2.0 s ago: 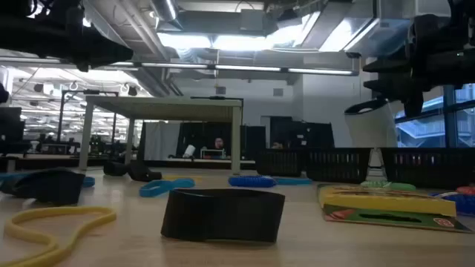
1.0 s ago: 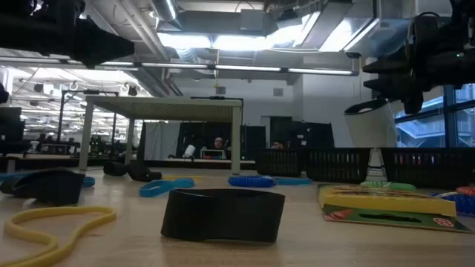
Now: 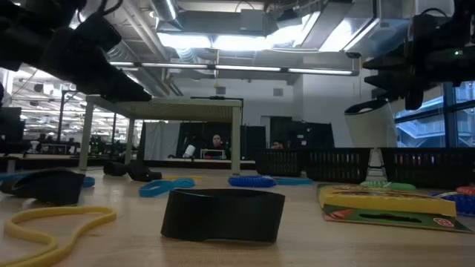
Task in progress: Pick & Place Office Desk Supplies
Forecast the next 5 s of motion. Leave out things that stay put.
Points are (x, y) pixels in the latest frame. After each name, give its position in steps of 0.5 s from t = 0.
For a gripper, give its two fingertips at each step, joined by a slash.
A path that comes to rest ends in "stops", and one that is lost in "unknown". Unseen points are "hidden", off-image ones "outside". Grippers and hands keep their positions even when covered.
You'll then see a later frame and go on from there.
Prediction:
wide black band: (144, 173) (144, 173) (144, 173) (154, 166) (195, 114) (241, 47) hidden hidden hidden hidden hidden
robot's left gripper: (151, 99)/(143, 92) (151, 137)/(136, 136) (145, 174)/(130, 181) (141, 177)/(139, 177) (200, 116)/(200, 116) (251, 14)/(251, 14) outside outside outside outside outside
robot's right gripper: (363, 67)/(364, 81) (362, 68)/(364, 81) (362, 69)/(364, 82) (362, 71)/(364, 83) (362, 71)/(364, 83) (363, 60)/(363, 74) (358, 28)/(355, 45) outside/(321, 2) outside outside outside

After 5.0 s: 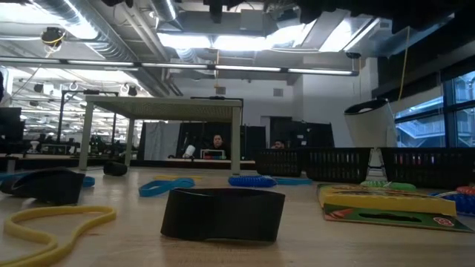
wide black band: hidden hidden hidden (327, 73) (405, 128) (413, 137) (415, 171) stops
robot's left gripper: outside outside outside (248, 27)/(254, 19) (243, 38)/(249, 32) (236, 48)/(240, 43) (214, 79)/(217, 76) (209, 84)/(211, 82) (196, 94)/(198, 94) (191, 98)/(193, 98) (188, 99)/(191, 98)
robot's right gripper: outside outside outside (316, 68)/(316, 68) (395, 132)/(395, 133) (401, 143)/(402, 144) (401, 140)/(406, 147) (328, 68)/(329, 84) (300, 119)/(295, 125) (294, 174)/(286, 170) (298, 189)/(289, 184)

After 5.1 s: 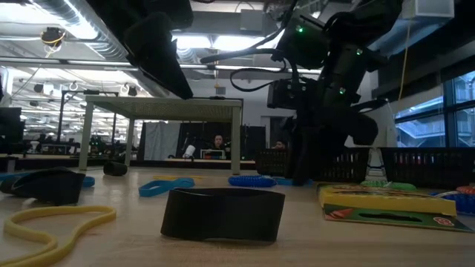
light blue rubber band: (288, 181) (288, 177) (283, 153) (273, 70) (272, 2) (285, 19) (353, 80) (414, 133) (423, 147) (423, 176) (423, 178)
robot's right gripper: (298, 189)/(290, 185) (298, 189)/(298, 189) (288, 150)/(288, 150) (256, 51)/(256, 51) outside (263, 10)/(263, 10) (359, 76)/(359, 76) (416, 130)/(416, 130) (417, 138)/(420, 136) (406, 125)/(413, 124) (343, 82)/(348, 93)

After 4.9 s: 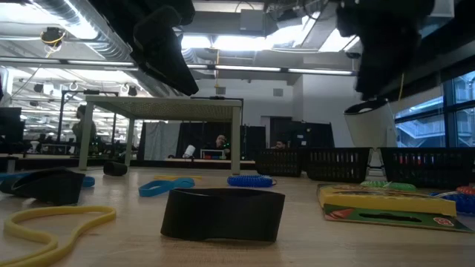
blue spiral wrist coil: (251, 181) (251, 181) (251, 181) (252, 181) (254, 181) (254, 143) (251, 66) hidden (263, 29) (323, 108) (347, 151)
robot's left gripper: (192, 95)/(196, 93) (191, 96)/(195, 94) (183, 103)/(185, 100) (175, 108)/(176, 106) (174, 108)/(176, 106) (174, 108)/(176, 106) (175, 108)/(177, 106) stops
robot's right gripper: (356, 89)/(361, 99) (295, 69)/(302, 79) (259, 132)/(265, 133) (252, 183)/(254, 177) (253, 189)/(254, 186) (258, 161)/(259, 161) (251, 21)/(251, 21) outside (269, 35)/(269, 36) (321, 103)/(322, 103) (344, 143)/(346, 143)

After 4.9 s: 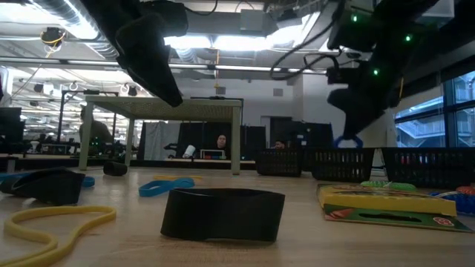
blue spiral wrist coil: (348, 146) (344, 171) stops
green spiral wrist coil: (388, 186) (388, 186) (388, 186) (388, 186) (382, 183) (376, 180) (319, 101) hidden hidden (306, 73) (338, 128)
robot's right gripper: (345, 141)/(346, 140) (333, 138)/(340, 136) (348, 119)/(348, 129) (392, 170)/(375, 168) (397, 203)/(379, 197) (371, 196)/(370, 196) (302, 111)/(301, 111) outside outside (300, 77)/(300, 77) (330, 135)/(330, 134)

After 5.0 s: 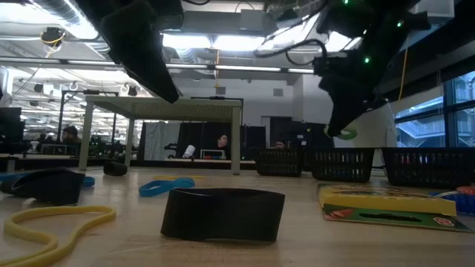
green spiral wrist coil: (341, 132) (341, 157) (341, 170) stops
red spiral wrist coil: (471, 191) (471, 191) (471, 191) (471, 191) (471, 191) (471, 191) (471, 191) (469, 191) (345, 95) (280, 31) (251, 2)
robot's right gripper: (330, 136)/(331, 136) (333, 145)/(336, 144) (317, 128)/(324, 131) (405, 92)/(391, 110) outside/(455, 128) outside outside outside (354, 93)/(353, 93) outside outside

